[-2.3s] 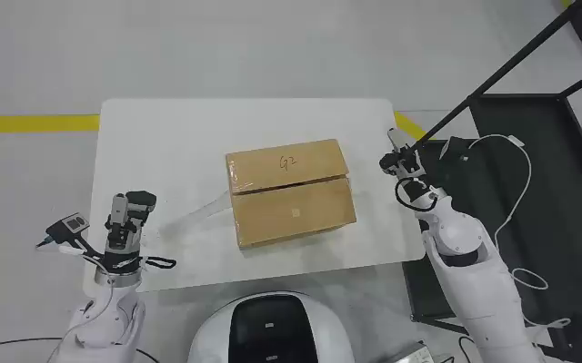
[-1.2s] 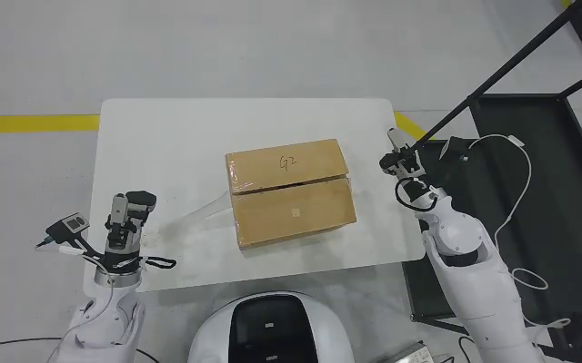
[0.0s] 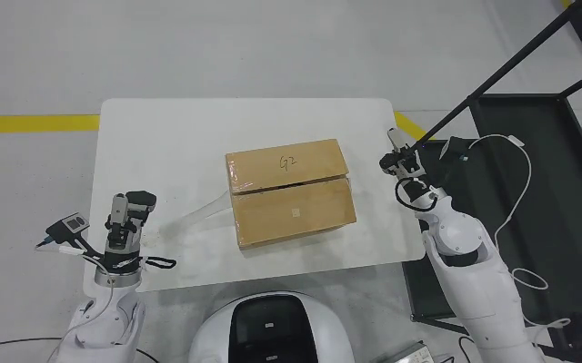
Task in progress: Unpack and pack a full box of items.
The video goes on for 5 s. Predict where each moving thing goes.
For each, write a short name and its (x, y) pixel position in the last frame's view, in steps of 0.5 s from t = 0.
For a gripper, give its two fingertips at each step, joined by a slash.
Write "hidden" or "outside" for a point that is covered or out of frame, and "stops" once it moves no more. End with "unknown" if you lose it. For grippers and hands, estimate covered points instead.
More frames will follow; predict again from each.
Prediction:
robot's right gripper: (392, 128)/(385, 154) (386, 131)/(381, 155) (353, 182)/(357, 187) (353, 186)/(358, 189) (351, 176)/(357, 179) (339, 176)/(350, 176) (340, 181)/(343, 182) (353, 191)/(347, 184) (352, 215)/(342, 198) (340, 258)/(333, 230) (329, 281)/(330, 252)

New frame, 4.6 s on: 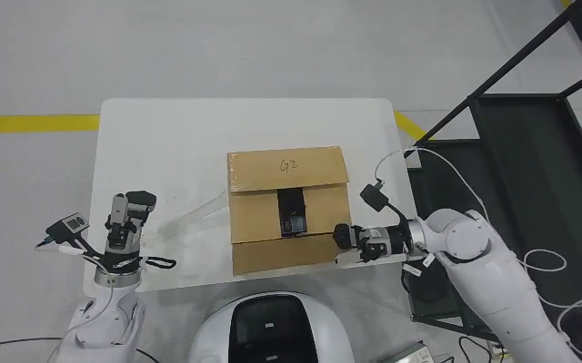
robot's right gripper: (338, 264)/(332, 236) (327, 280)/(330, 252) (313, 275)/(325, 247) (311, 289)/(321, 258) (300, 273)/(317, 246) (314, 266)/(318, 244) (324, 204)/(326, 210) (329, 196)/(330, 204) (323, 183)/(326, 200) (318, 163)/(325, 186) (328, 131)/(322, 160)

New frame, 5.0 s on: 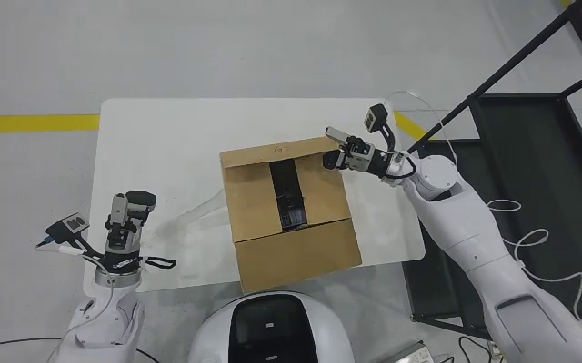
robot's right gripper: (328, 128)/(322, 157) (321, 110)/(314, 137) (321, 110)/(314, 137) (315, 82)/(310, 118) (308, 71)/(313, 107) (290, 83)/(309, 113) (283, 94)/(306, 120) (280, 79)/(296, 107) (290, 95)/(296, 124) (284, 137)/(293, 162) (275, 152)/(287, 173)

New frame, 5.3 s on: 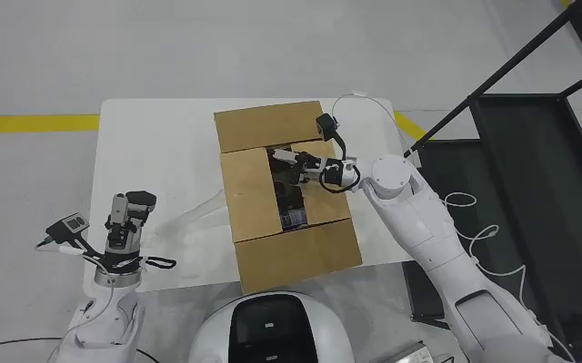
robot's left gripper: (144, 188)/(121, 199) (165, 183)/(152, 204) (188, 173)/(178, 175) (188, 168)/(167, 154) (185, 167)/(170, 151) (187, 163)/(174, 144) (174, 151)/(154, 135) (189, 155)/(165, 142) (175, 161)/(161, 141) (191, 182)/(188, 159) (208, 181)/(204, 156)
robot's right gripper: (275, 152)/(287, 173) (262, 192)/(282, 205) (260, 201)/(280, 212) (268, 192)/(283, 202) (266, 201)/(283, 212) (256, 213)/(270, 223) (245, 210)/(244, 220) (208, 241)/(219, 246) (229, 217)/(236, 232) (292, 173)/(279, 194) (296, 170)/(282, 192)

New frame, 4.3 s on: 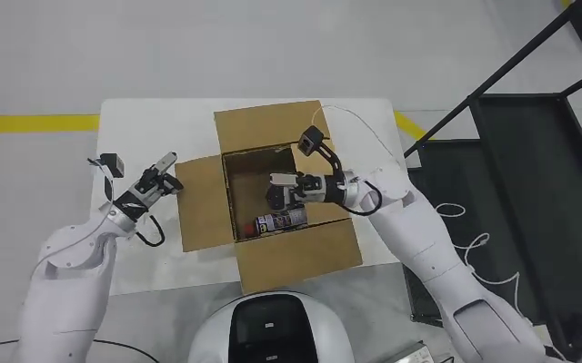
robot's left gripper: (179, 177)/(174, 155) (203, 185)/(203, 160) (199, 167)/(189, 145) (228, 153)/(226, 136) (257, 152)/(268, 132) (258, 151)/(269, 132) (280, 152)/(297, 131) (299, 156)/(318, 139) (321, 143)/(331, 127) (332, 146)/(341, 127) (306, 144)/(304, 130)
robot's right gripper: (273, 178)/(265, 198) (299, 171)/(284, 193) (302, 166)/(287, 188) (318, 160)/(300, 182) (322, 161)/(308, 185) (320, 161)/(307, 185) (347, 172)/(334, 199) (335, 191)/(327, 217) (317, 217)/(311, 239) (339, 177)/(335, 200) (379, 153)/(369, 182)

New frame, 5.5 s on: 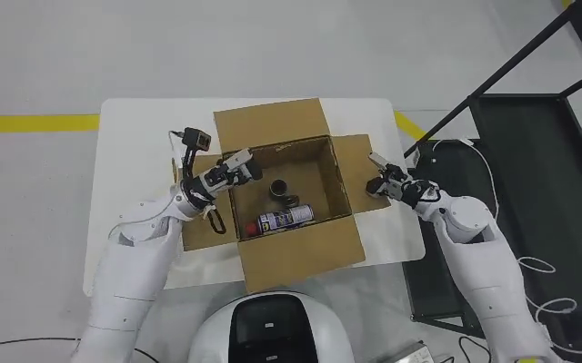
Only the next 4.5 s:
robot's left gripper: (262, 163)/(248, 153) (193, 147)/(174, 144) (135, 156)/(125, 146) stops
robot's right gripper: (371, 152)/(368, 182) (352, 161)/(353, 190) (351, 160)/(349, 177) (288, 180)/(308, 181) (281, 186)/(308, 181) (260, 196)/(296, 170) (258, 199)/(294, 172) (256, 204)/(291, 179) (263, 199)/(280, 187) (263, 194)/(277, 183)

